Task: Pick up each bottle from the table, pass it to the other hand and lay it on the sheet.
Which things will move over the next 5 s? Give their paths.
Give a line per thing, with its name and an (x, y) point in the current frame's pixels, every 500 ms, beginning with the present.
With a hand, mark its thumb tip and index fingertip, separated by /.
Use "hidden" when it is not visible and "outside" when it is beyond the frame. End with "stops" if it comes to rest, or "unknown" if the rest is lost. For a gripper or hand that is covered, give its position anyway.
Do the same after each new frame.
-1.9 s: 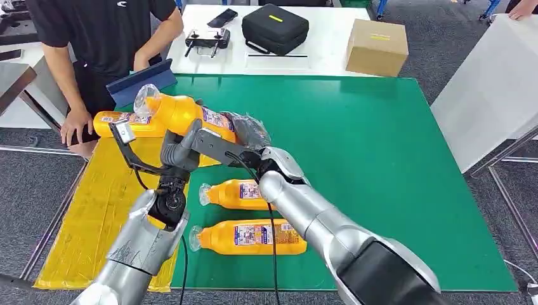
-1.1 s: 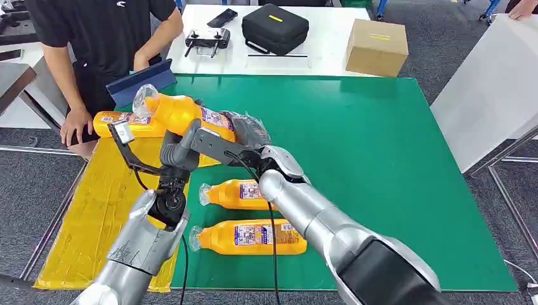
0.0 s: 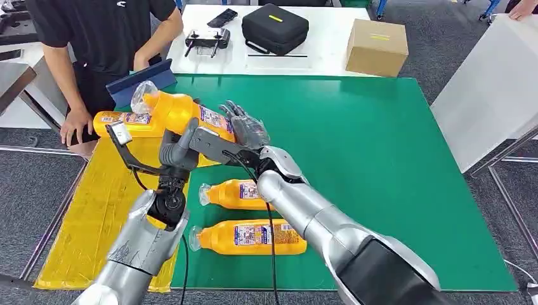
orange detergent bottle: (186, 116) (183, 115) (166, 122) (149, 126) (116, 126) (102, 130) (118, 149) (128, 168) (120, 168) (132, 156) (135, 146)
left robot hand: (195, 120)/(181, 99) (193, 119)/(177, 99) (166, 120)/(153, 102) (148, 122)/(131, 103) (131, 128)/(101, 104) (127, 140)/(87, 110) (146, 170)/(140, 132) (149, 189)/(149, 154) (138, 190)/(138, 153) (130, 185)/(123, 140) (109, 176)/(96, 132)
right robot hand: (214, 144)/(219, 105) (211, 145)/(216, 105) (236, 106)/(241, 67) (262, 86)/(270, 42) (288, 93)/(299, 40) (301, 117)/(309, 67) (303, 116)/(311, 67) (299, 119)/(306, 71) (294, 124)/(299, 76) (291, 128)/(297, 80) (293, 136)/(300, 91)
human hand on the left: (91, 133)/(80, 142) (91, 133)/(80, 142) (91, 133)/(80, 142) (91, 133)/(80, 142) (91, 133)/(80, 142) (91, 133)/(80, 142) (91, 133)/(80, 142) (91, 133)/(80, 142) (91, 133)/(80, 142) (92, 132)/(82, 143) (97, 126)/(94, 145)

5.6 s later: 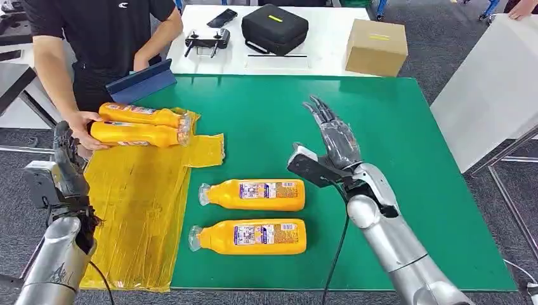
orange detergent bottle: (138, 134) (131, 138) stops
left robot hand: (83, 165)/(65, 122) (69, 167)/(59, 124) (67, 172)/(60, 126) (68, 168)/(64, 125) (71, 160)/(70, 120) (66, 162)/(65, 125) (45, 180)/(45, 146) (32, 189)/(32, 154) (24, 190)/(25, 160) (19, 199)/(19, 167) (19, 195)/(20, 164)
right robot hand: (296, 145)/(303, 104) (292, 175)/(303, 130) (289, 194)/(295, 148) (283, 194)/(291, 150) (278, 163)/(287, 129) (268, 161)/(272, 124) (256, 213)/(257, 152) (256, 243)/(247, 185) (255, 255)/(261, 197) (266, 267)/(259, 210) (266, 263)/(264, 210)
human hand on the left: (103, 119)/(108, 147) (92, 123)/(98, 147) (92, 121)/(87, 147) (104, 119)/(96, 149) (97, 117)/(86, 143) (82, 128)/(71, 144) (82, 133)/(70, 147) stops

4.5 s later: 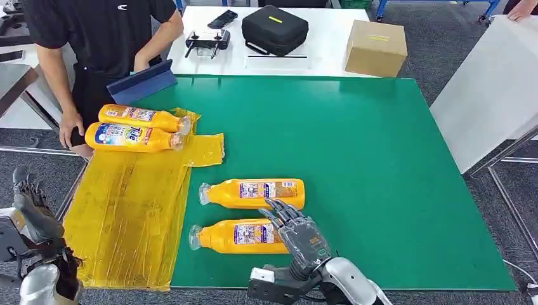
orange detergent bottle: (250, 238) (250, 238) (250, 238) (250, 237) (250, 236) (250, 236) (250, 237) (250, 237) (249, 240) (247, 230) (242, 197)
left robot hand: (19, 199)/(19, 167) (19, 195)/(20, 164) (18, 194)/(19, 162) (18, 191)/(19, 160) (19, 186)/(21, 156) (18, 188)/(20, 158) (15, 195)/(17, 164) (12, 202)/(14, 169) (11, 202)/(13, 170) (17, 193)/(19, 159) (28, 178)/(31, 142)
right robot hand: (266, 267)/(259, 210) (266, 263)/(264, 210) (263, 257)/(260, 210) (262, 255)/(255, 212) (262, 256)/(253, 215) (263, 257)/(253, 217) (265, 257)/(254, 218) (266, 257)/(254, 219) (267, 260)/(255, 222) (270, 253)/(257, 212) (276, 225)/(261, 180)
human hand on the left: (82, 134)/(69, 147) (82, 134)/(69, 147) (82, 134)/(69, 147) (83, 134)/(69, 147) (83, 135)/(69, 147) (83, 135)/(69, 147) (84, 135)/(70, 147) (84, 135)/(71, 147) (88, 131)/(77, 146) stops

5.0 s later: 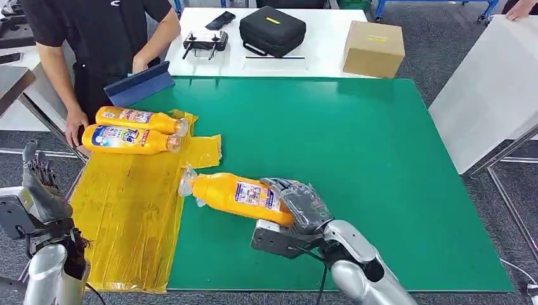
orange detergent bottle: (242, 197) (241, 169) (229, 136) (208, 129) (187, 121) (182, 116) (189, 114) (196, 111) (197, 110) (188, 113) (184, 120)
left robot hand: (28, 178)/(31, 142) (39, 173)/(43, 142) (63, 159)/(74, 131) (92, 156)/(106, 131) (120, 153)/(138, 132) (146, 152)/(159, 131) (169, 153)/(172, 130) (192, 153)/(185, 128) (201, 151)/(187, 127) (188, 138)/(175, 121) (180, 128)/(162, 116)
right robot hand: (276, 225)/(261, 180) (278, 202)/(263, 154) (271, 174)/(253, 121) (250, 164)/(234, 116) (229, 155)/(215, 110) (222, 149)/(211, 108) (224, 144)/(217, 107) (227, 140)/(223, 107) (226, 138)/(223, 107) (218, 141)/(215, 110) (213, 147)/(212, 115)

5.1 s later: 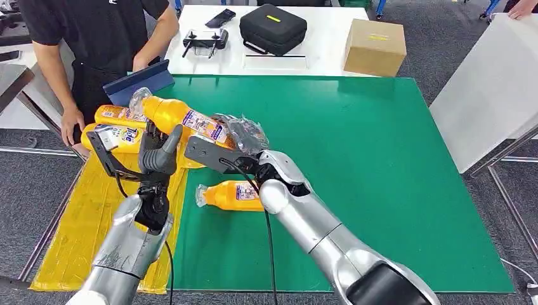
orange detergent bottle: (183, 121) (176, 130) (171, 129) (169, 129) (169, 132) (168, 135) (167, 137) (161, 140) (135, 148) (109, 155) (91, 158)
left robot hand: (179, 126)/(160, 115) (176, 126)/(161, 106) (169, 122)/(161, 100) (166, 123)/(158, 104) (165, 124)/(157, 107) (166, 125)/(158, 109) (168, 127)/(160, 111) (164, 130)/(154, 114) (135, 134)/(120, 118) (107, 138)/(86, 121) (113, 152)/(75, 137)
right robot hand: (212, 148)/(211, 116) (206, 155)/(203, 121) (200, 154)/(198, 122) (198, 155)/(197, 124) (198, 157)/(197, 126) (192, 160)/(190, 125) (185, 163)/(182, 124) (190, 162)/(187, 119) (246, 143)/(249, 102) (301, 124)/(311, 84) (305, 144)/(315, 103)

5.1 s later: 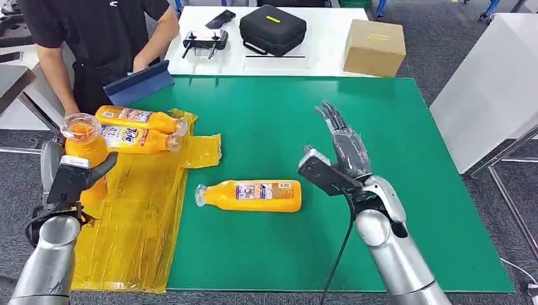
orange detergent bottle: (87, 158) (97, 171) (111, 189) (116, 180) (122, 171) (127, 163) stops
left robot hand: (114, 154)/(72, 140) (126, 174)/(101, 152) (141, 202)/(146, 169) (129, 187)/(130, 155) (117, 172)/(114, 141) (104, 157)/(97, 127) (76, 165)/(75, 130) (71, 167)/(70, 131) stops
right robot hand: (306, 147)/(315, 107) (302, 149)/(308, 108) (295, 151)/(298, 110) (293, 157)/(297, 117) (291, 163)/(296, 124) (288, 169)/(295, 131) (283, 197)/(287, 161) (275, 215)/(274, 178) (264, 219)/(263, 178) (252, 220)/(253, 175) (245, 221)/(246, 173)

